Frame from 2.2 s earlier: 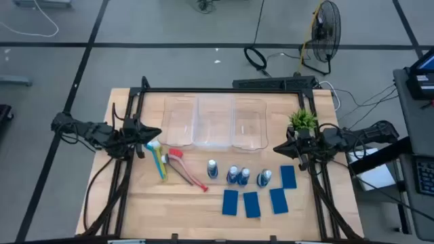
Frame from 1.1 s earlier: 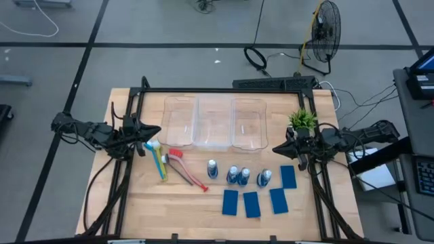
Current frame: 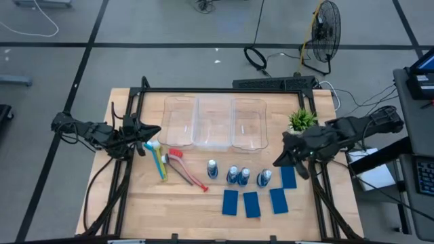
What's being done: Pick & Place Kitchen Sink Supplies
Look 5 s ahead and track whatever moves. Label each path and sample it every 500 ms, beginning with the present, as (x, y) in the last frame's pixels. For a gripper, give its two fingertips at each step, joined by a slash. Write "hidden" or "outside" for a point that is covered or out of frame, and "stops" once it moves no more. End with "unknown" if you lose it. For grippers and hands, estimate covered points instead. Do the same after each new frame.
robot's right gripper: (273, 166)/(273, 166) (285, 169)/(285, 169) (286, 173)/(286, 172) (282, 176)/(283, 169) (275, 175)/(274, 165) (273, 177)/(270, 167) (270, 179)/(266, 169) (268, 180)/(264, 170) (266, 181)/(263, 172) stops

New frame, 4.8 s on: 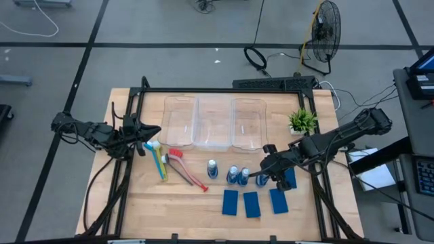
blue dish soap bottle: (263, 178) (265, 177) (270, 175) (271, 166) (263, 126) (261, 103) (258, 98) (257, 103) (256, 108) (255, 111) (254, 112)
robot's right gripper: (264, 178)/(263, 172) (268, 175)/(266, 169) (281, 170)/(279, 164) (284, 167)/(281, 161) (275, 123)/(277, 116) (269, 103)/(273, 99) (261, 93)/(265, 90) (258, 99)/(262, 97) (254, 104)/(258, 101) stops

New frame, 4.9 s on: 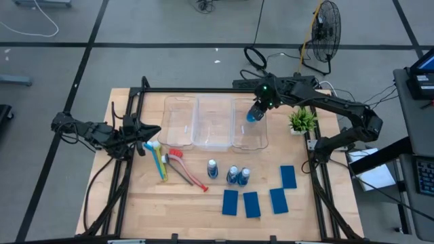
robot's right gripper: (253, 106)/(257, 102) (254, 107)/(256, 103) (255, 111)/(258, 107) (255, 111)/(259, 105) (258, 108)/(263, 100) (258, 124)/(260, 115) (263, 151)/(260, 143) (259, 169)/(257, 165) (254, 176)/(253, 173) (252, 178)/(249, 171) (249, 179)/(245, 168)

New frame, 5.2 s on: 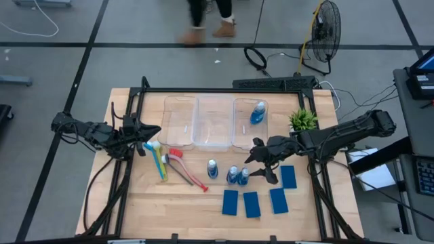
blue dish soap bottle: (243, 177) (243, 177) (243, 177) (244, 177) (244, 178) (248, 178) (255, 167) (260, 157) (262, 140) (262, 119) (262, 117)
robot's right gripper: (249, 176)/(245, 164) (246, 178)/(243, 167) (244, 178)/(241, 167) (243, 180)/(240, 170) (242, 180)/(239, 173) (245, 176)/(243, 171) (258, 164)/(255, 158) (271, 150)/(269, 144) (267, 136)/(267, 129) (265, 116)/(268, 110) (265, 113)/(268, 108)

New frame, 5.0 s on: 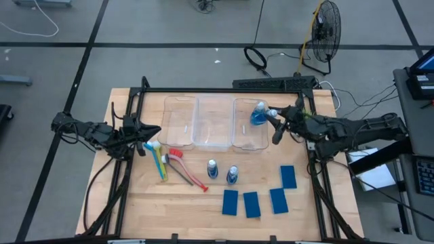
robot's right gripper: (265, 113)/(268, 108) (259, 116)/(262, 112) (254, 118)/(257, 113) (251, 120)/(254, 116) (254, 118)/(257, 114) (255, 119)/(258, 114) (256, 118)/(259, 114) (257, 119)/(260, 115) (257, 121)/(261, 115) (259, 117)/(265, 110) (266, 115)/(269, 107)

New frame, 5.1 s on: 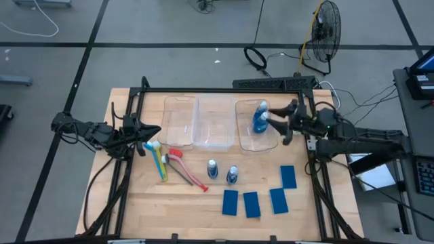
robot's right gripper: (266, 120)/(267, 112) (265, 144)/(263, 140) (258, 154)/(256, 149) (249, 162)/(248, 155) (247, 167)/(244, 156) (244, 173)/(240, 160) (241, 173)/(237, 160) (239, 174)/(235, 161) (237, 176)/(232, 163) (234, 178)/(229, 166) (232, 179)/(227, 168)

